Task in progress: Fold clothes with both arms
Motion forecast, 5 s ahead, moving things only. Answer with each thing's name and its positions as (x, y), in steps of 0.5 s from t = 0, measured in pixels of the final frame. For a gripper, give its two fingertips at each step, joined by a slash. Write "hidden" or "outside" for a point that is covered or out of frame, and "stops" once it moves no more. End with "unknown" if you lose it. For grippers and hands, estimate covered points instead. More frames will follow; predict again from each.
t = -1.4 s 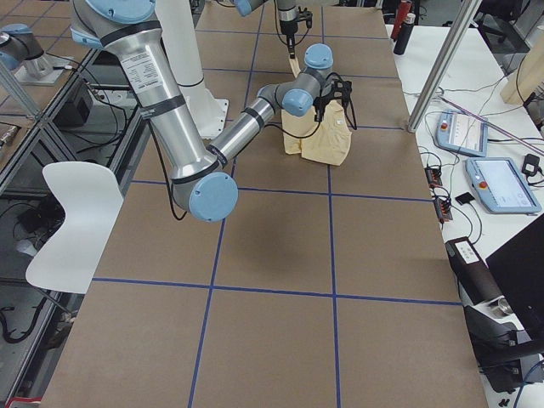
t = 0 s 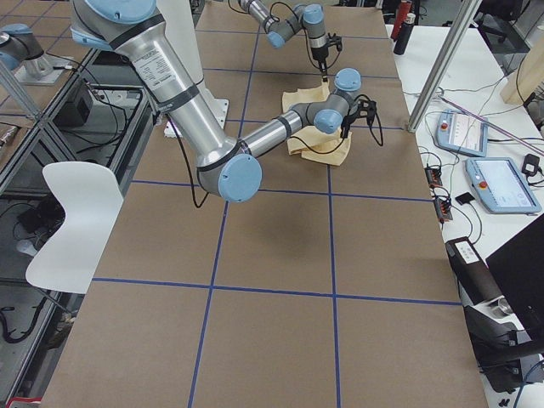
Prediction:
robot's right gripper: (345, 136)/(345, 136) (343, 142)/(343, 142) (344, 149)/(344, 149) (344, 151)/(344, 151) (344, 147)/(344, 148) (345, 139)/(344, 150) (333, 131)/(331, 150) (310, 134)/(306, 152) (294, 141)/(290, 158) (291, 142)/(287, 158) (290, 148)/(288, 155)

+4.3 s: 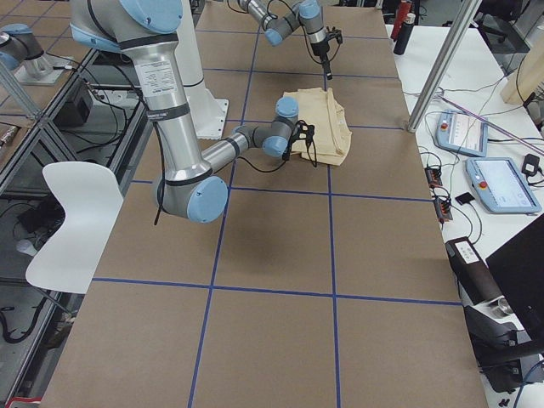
pale yellow shirt: (316, 125) (316, 125) (313, 127) (303, 134) (292, 141) (280, 147) (263, 150) (258, 151) stops
robot's left gripper: (327, 71)/(330, 80) (327, 71)/(329, 80) (327, 71)/(329, 80) (327, 71)/(329, 80) (326, 69)/(328, 78) (325, 69)/(327, 77) (324, 70)/(326, 78) (308, 81)/(309, 88) (279, 92)/(280, 97) (272, 99)/(273, 103) (267, 106)/(267, 111)
robot's right gripper: (291, 142)/(287, 159) (290, 144)/(287, 156) (289, 151)/(288, 154) (284, 154)/(284, 155) (262, 158)/(262, 158) (227, 150)/(227, 150) (212, 144)/(211, 145) (245, 133)/(238, 145) (283, 114)/(274, 134) (288, 109)/(280, 129) (290, 109)/(281, 129)

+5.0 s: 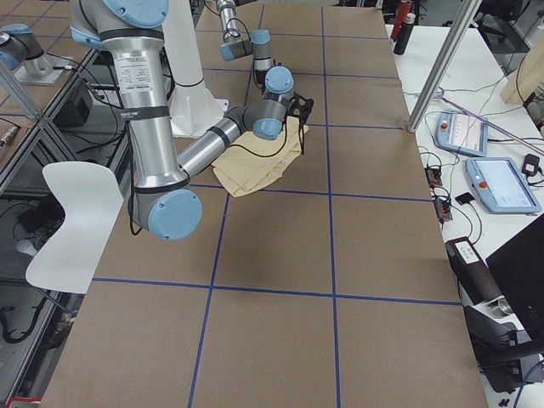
pale yellow shirt: (258, 151) (258, 151) (258, 151) (263, 149) (267, 146) (272, 143) (283, 138) (294, 132) (302, 128) stops
robot's left gripper: (267, 107)/(267, 111) (264, 110)/(264, 113) (264, 111)/(264, 114) (264, 112)/(264, 113) (274, 108)/(274, 109) (298, 105)/(298, 105) (323, 102)/(323, 102) (339, 105)/(339, 105) (343, 102)/(343, 104) (333, 85)/(335, 91) (321, 73)/(323, 79)
robot's right gripper: (290, 109)/(281, 129) (290, 110)/(281, 130) (290, 112)/(281, 132) (291, 113)/(282, 133) (291, 114)/(282, 134) (292, 115)/(283, 135) (295, 116)/(286, 136) (297, 118)/(288, 138) (298, 119)/(290, 139) (290, 117)/(285, 136) (276, 118)/(275, 134)

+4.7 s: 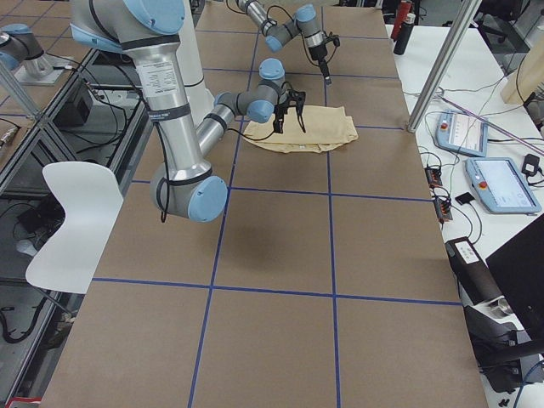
robot's right gripper: (285, 115)/(281, 133) (269, 122)/(270, 136) (264, 131)/(267, 143) (262, 135)/(266, 147) (261, 137)/(265, 148) (262, 139)/(266, 150) (264, 141)/(269, 152) (266, 150)/(271, 161) (275, 146)/(281, 158) (293, 132)/(299, 144) (298, 137)/(305, 149)

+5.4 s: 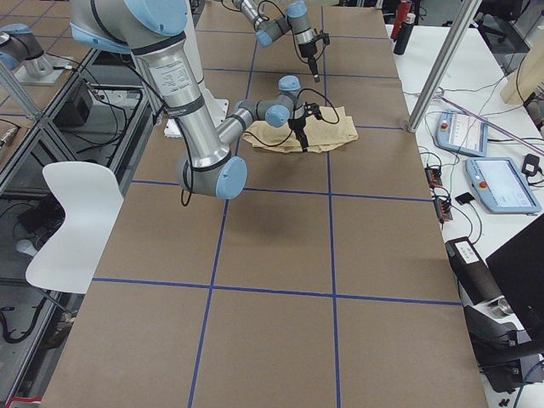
robot's left gripper: (316, 77)/(317, 83) (315, 78)/(316, 83) (315, 78)/(316, 83) (315, 78)/(316, 84) (315, 79)/(316, 84) (315, 77)/(316, 82) (316, 76)/(317, 80) (315, 76)/(316, 81) (287, 91)/(291, 93) (261, 100)/(267, 103) (255, 106)/(260, 111)
robot's right gripper: (299, 140)/(305, 152) (298, 144)/(305, 156) (300, 147)/(306, 159) (302, 150)/(309, 163) (307, 154)/(314, 166) (320, 142)/(327, 154) (332, 135)/(340, 147) (331, 132)/(338, 145) (311, 130)/(316, 146) (300, 122)/(302, 140) (297, 122)/(299, 140)

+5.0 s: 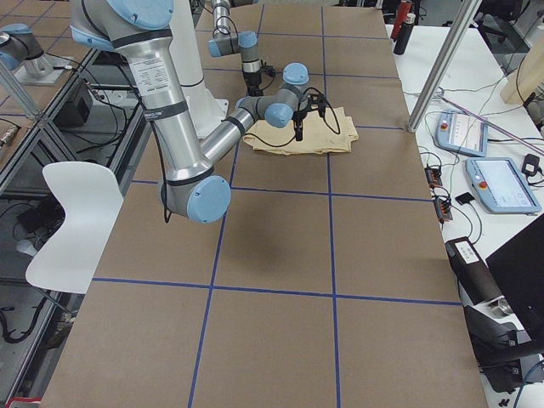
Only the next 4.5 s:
robot's right gripper: (297, 122)/(299, 140) (297, 123)/(299, 141) (297, 123)/(299, 141) (297, 123)/(299, 141) (297, 124)/(299, 142) (297, 124)/(299, 142) (291, 120)/(289, 137) (278, 124)/(269, 139) (261, 128)/(251, 141) (256, 130)/(246, 143)

